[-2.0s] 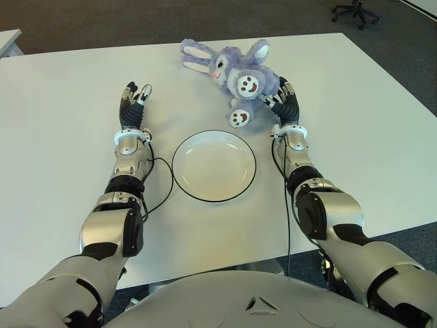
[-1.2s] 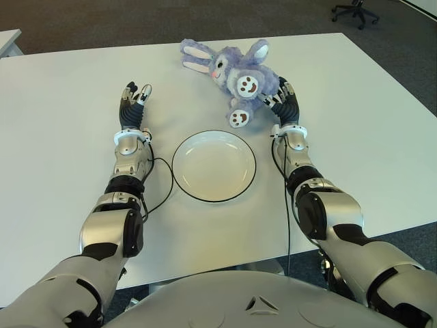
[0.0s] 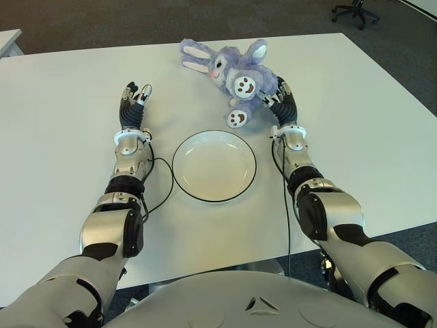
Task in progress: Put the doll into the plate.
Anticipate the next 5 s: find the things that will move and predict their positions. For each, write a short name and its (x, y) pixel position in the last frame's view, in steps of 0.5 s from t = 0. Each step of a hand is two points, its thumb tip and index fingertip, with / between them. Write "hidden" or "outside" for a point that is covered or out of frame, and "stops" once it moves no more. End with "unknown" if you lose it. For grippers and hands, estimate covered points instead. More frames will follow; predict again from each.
hand on the right: (258, 93)/(279, 79) (259, 90)/(277, 80) (259, 89)/(276, 80) (259, 88)/(274, 81) (259, 88)/(273, 81) (260, 87)/(273, 81) (260, 86)/(272, 81) (259, 87)/(271, 81) (259, 87)/(270, 81) (259, 87)/(270, 81) (265, 85)/(273, 80)

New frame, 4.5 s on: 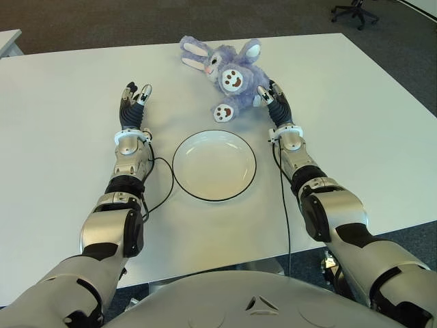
hand on the right: (259, 87)/(270, 81) (265, 85)/(273, 80) (272, 83)/(276, 78) (283, 80)/(280, 77) (283, 80)/(279, 77) (281, 80)/(278, 77) (270, 81)/(274, 77) (269, 82)/(274, 77) (268, 82)/(274, 77) (266, 83)/(272, 77) (260, 85)/(273, 76)

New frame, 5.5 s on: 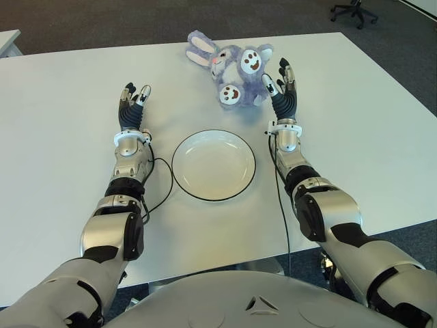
hand on the right: (264, 76)/(283, 59) (263, 77)/(283, 57) (262, 78)/(284, 55) (260, 79)/(284, 53) (258, 79)/(282, 50) (255, 80)/(279, 49) (253, 81)/(275, 49) (250, 81)/(271, 49) (248, 79)/(268, 46) (248, 74)/(267, 42) (249, 69)/(266, 42)

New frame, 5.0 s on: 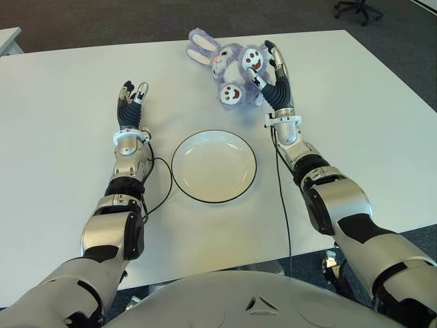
hand on the right: (249, 69)/(266, 42) (247, 65)/(263, 36) (243, 69)/(259, 42) (238, 71)/(254, 42) (233, 72)/(249, 42) (230, 76)/(246, 43) (229, 75)/(244, 42) (232, 68)/(243, 39) (233, 64)/(243, 37) (231, 65)/(242, 39) (229, 65)/(242, 40)

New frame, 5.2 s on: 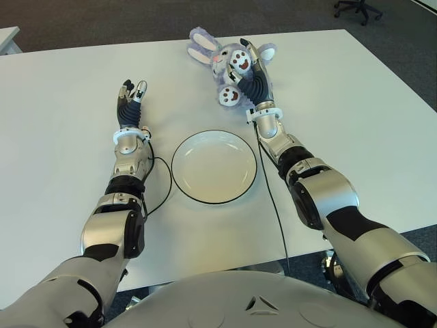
purple plush rabbit: (236, 69) (236, 69) (236, 69) (236, 70) (235, 71) (234, 72) (234, 72) (235, 72) (238, 72) (243, 72) (249, 70)
hand on the right: (229, 66)/(242, 40) (229, 66)/(243, 40) (231, 64)/(248, 46) (235, 66)/(253, 53) (236, 66)/(253, 55) (236, 67)/(254, 56) (238, 68)/(255, 56) (241, 65)/(259, 55) (246, 62)/(266, 53) (255, 57)/(275, 49) (261, 50)/(283, 42)

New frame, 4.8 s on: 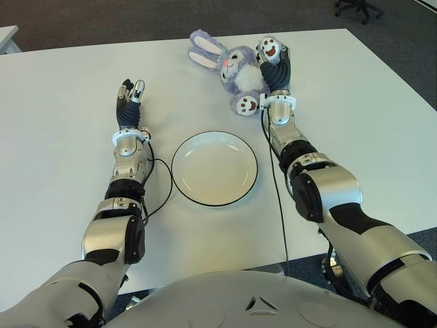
purple plush rabbit: (247, 71) (251, 69) (256, 68) (261, 65) (264, 61) (266, 58) (269, 54) (269, 49) (269, 40) (268, 30) (267, 22)
hand on the right: (259, 53)/(280, 45) (263, 46)/(287, 38) (267, 40)/(293, 32) (272, 30)/(300, 23) (275, 21)/(306, 16) (279, 13)/(312, 9) (283, 4)/(318, 1) (286, 1)/(323, 0) (289, 0)/(326, 0) stops

